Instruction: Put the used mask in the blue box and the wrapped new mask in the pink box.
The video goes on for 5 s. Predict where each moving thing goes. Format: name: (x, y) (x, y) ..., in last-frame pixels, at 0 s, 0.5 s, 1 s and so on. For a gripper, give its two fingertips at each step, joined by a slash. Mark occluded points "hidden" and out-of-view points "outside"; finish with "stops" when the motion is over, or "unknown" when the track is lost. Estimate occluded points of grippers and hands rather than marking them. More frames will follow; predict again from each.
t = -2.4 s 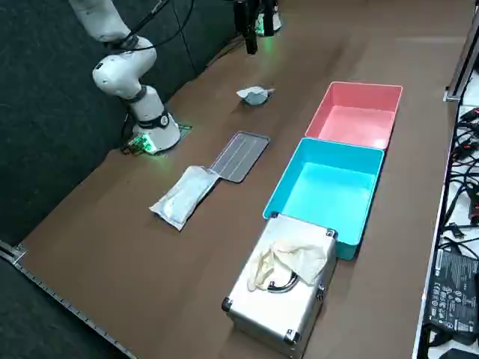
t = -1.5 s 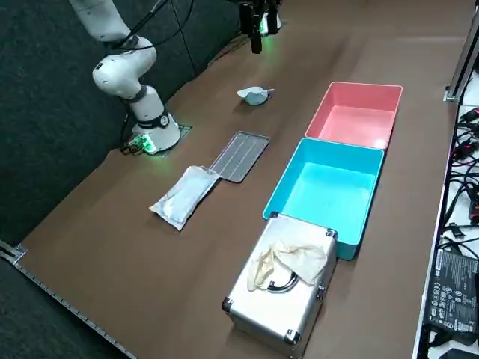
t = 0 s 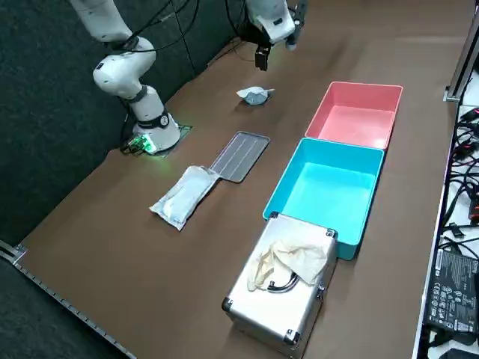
crumpled light blue mask: (255, 95) (255, 95) (255, 95) (255, 95) (255, 95) (255, 95) (255, 96) (255, 96) (255, 96) (258, 93) (268, 87)
black two-finger gripper: (263, 70)/(259, 66) (261, 74)/(259, 70) (258, 82)/(258, 78) (256, 90)/(259, 85) (255, 94)/(259, 89) (254, 97)/(258, 92) (253, 100)/(258, 95) (252, 101)/(257, 96) (251, 101)/(255, 97) (253, 98)/(256, 95) (260, 90)/(262, 87)

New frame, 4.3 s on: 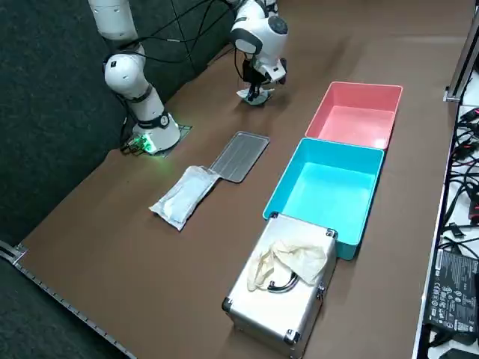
crumpled light blue mask: (255, 96) (265, 89) (274, 82) (285, 83) (297, 98) (310, 114) (312, 147) (313, 174) (313, 190) (313, 199) (313, 199)
black two-finger gripper: (250, 101)/(254, 97) (258, 93)/(260, 90) (266, 85)/(266, 82) (274, 85)/(273, 82) (282, 98)/(283, 95) (291, 111)/(293, 108) (293, 144)/(296, 141) (294, 170)/(298, 167) (295, 183)/(299, 180) (292, 174)/(302, 166) (275, 151)/(291, 141)

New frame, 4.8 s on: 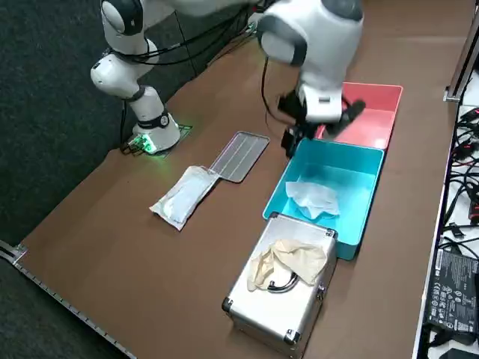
mask in clear plastic wrapper: (185, 197) (185, 197) (185, 197) (185, 197) (185, 197) (185, 197) (185, 197) (185, 197) (188, 192) (199, 179) (210, 166)
black two-finger gripper: (289, 157)/(305, 146) (261, 146)/(277, 136) (234, 135)/(250, 126) (214, 142)/(228, 133) (203, 155)/(216, 146) (198, 165)/(211, 156) (193, 174)/(207, 164) (193, 177)/(204, 170) (196, 173)/(202, 168) (199, 156)/(204, 153) (202, 140)/(206, 137)

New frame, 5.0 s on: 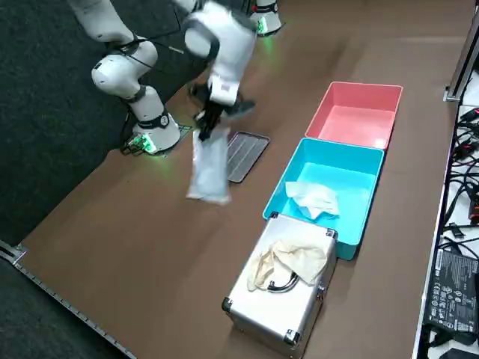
mask in clear plastic wrapper: (210, 166) (262, 128) (314, 91) (327, 97) (339, 104) (339, 106) (340, 108) (340, 110) (340, 115) (340, 120) (342, 122)
black two-finger gripper: (202, 140)/(206, 137) (247, 105)/(251, 102) (291, 70)/(296, 67) (312, 73)/(317, 70) (332, 76)/(338, 73) (332, 80)/(338, 77) (332, 84)/(338, 81) (332, 88)/(339, 85) (331, 93)/(342, 89) (329, 91)/(343, 85) (324, 77)/(339, 68)

